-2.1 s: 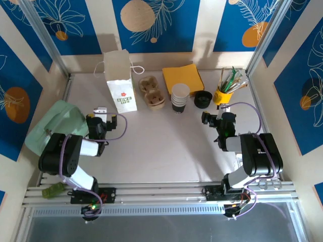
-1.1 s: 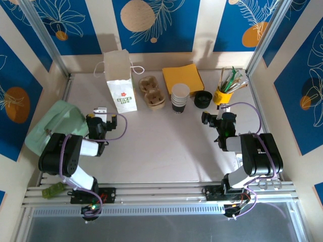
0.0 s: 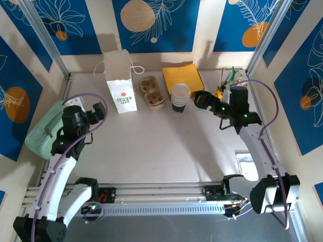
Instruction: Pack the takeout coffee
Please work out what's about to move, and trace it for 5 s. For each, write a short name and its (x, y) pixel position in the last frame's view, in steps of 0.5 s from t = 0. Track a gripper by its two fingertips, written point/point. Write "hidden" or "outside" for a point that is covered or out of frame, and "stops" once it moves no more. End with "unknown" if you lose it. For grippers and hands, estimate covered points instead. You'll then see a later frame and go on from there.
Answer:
green paper cup: (180, 95) (180, 95) (180, 95) (180, 95) (179, 96) (180, 90) (179, 89) (175, 111) (170, 133) (166, 136) (164, 138)
robot's left gripper: (79, 111)/(97, 104) (95, 111)/(111, 107) (96, 112)/(112, 108) stops
robot's right gripper: (200, 101)/(213, 107) (186, 92)/(198, 96) (186, 92)/(195, 94) (188, 94)/(192, 96) (189, 93)/(190, 93) (190, 89)/(190, 89) (193, 78)/(194, 78) (185, 112)/(185, 112) (181, 129)/(181, 129) (175, 132)/(175, 132) (173, 134)/(174, 134)

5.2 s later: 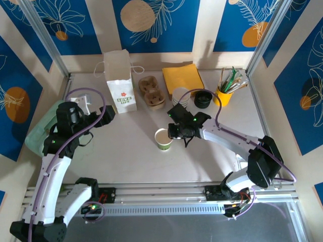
black cup lid: (203, 98) (203, 98) (203, 98) (203, 98) (203, 98) (203, 98) (203, 98) (203, 98) (202, 98) (201, 97) (189, 103)
robot's right gripper: (172, 134)/(176, 134) (178, 123)/(188, 123) (206, 101)/(217, 106) (208, 95)/(218, 101) (206, 96)/(216, 102) (206, 98)/(214, 103) (207, 99)/(213, 102) (208, 99)/(213, 102) (207, 100)/(211, 102) (208, 100)/(209, 101) (212, 93)/(213, 93)

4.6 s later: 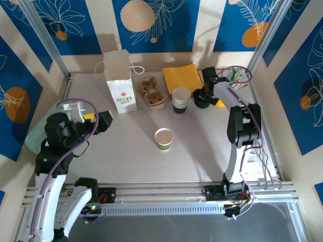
black cup lid: (201, 96) (186, 104) (171, 113) (160, 119) (159, 120) (158, 120) (158, 119) (156, 119) stops
robot's left gripper: (94, 114)/(110, 111) (95, 114)/(111, 112) (116, 110)/(124, 106) (145, 121)/(152, 118) (153, 121)/(157, 118) (154, 121)/(155, 120) (153, 120)/(154, 119) (149, 120)/(150, 118) stops
robot's right gripper: (208, 100)/(209, 101) (213, 92)/(214, 92) (184, 106)/(185, 106) (168, 118)/(170, 118) (166, 118)/(167, 118) (165, 117)/(168, 117) (168, 121)/(178, 116) (169, 133)/(175, 122) (167, 128)/(171, 119) (165, 128)/(168, 119) (163, 124)/(165, 117)

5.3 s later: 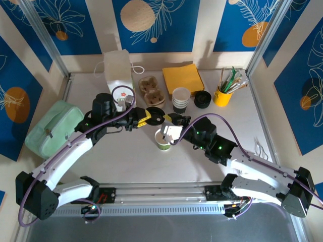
black cup lid: (154, 116) (154, 116) (154, 116) (156, 118) (158, 122) (164, 122) (175, 118) (171, 132) (169, 133) (168, 135) (166, 136)
robot's left gripper: (150, 119)/(151, 117) (150, 118)/(151, 116) (150, 118)/(151, 116) (150, 120)/(152, 115) (140, 118)/(145, 110) (133, 121)/(141, 113) (131, 123)/(140, 116) stops
robot's right gripper: (163, 122)/(165, 116) (163, 121)/(164, 117) (163, 121)/(163, 118) (164, 121)/(164, 121) (168, 129)/(168, 128) (173, 125)/(173, 125) (180, 122)/(180, 122) (176, 133)/(176, 133) (173, 134)/(173, 134) (172, 135)/(174, 137) (172, 136)/(174, 139)

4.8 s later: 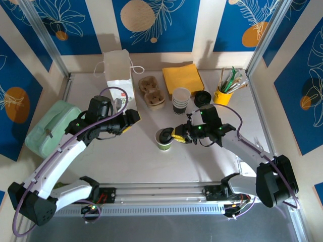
robot's left gripper: (131, 125)/(140, 118) (130, 125)/(140, 118) (130, 125)/(139, 118) (130, 125)/(139, 118) (136, 128)/(147, 122) (149, 133)/(160, 130) (154, 135)/(162, 132) (154, 137)/(161, 135) stops
robot's right gripper: (172, 135)/(174, 137) (172, 137)/(175, 140) (172, 139)/(175, 142) (173, 139)/(178, 143) (174, 135)/(183, 140) (172, 135)/(181, 140) (169, 133)/(178, 137) stops

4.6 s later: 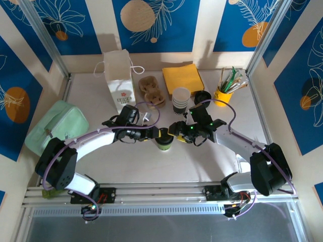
robot's left gripper: (154, 138)/(160, 136) (154, 137)/(159, 136) (155, 137)/(159, 136) (155, 136)/(160, 136) (153, 136)/(160, 135) (154, 138)/(160, 137) (154, 138)/(160, 137) (154, 137)/(161, 136) (140, 126)/(148, 125) (113, 129)/(128, 125) (109, 131)/(125, 126)
robot's right gripper: (169, 133)/(178, 138) (170, 133)/(178, 138) (169, 134)/(177, 138) (167, 132)/(176, 136) (168, 133)/(177, 138) (169, 133)/(179, 138) (170, 134)/(179, 137) (168, 128)/(178, 132) (167, 128)/(183, 132) (159, 135)/(178, 132) (158, 140)/(177, 134)

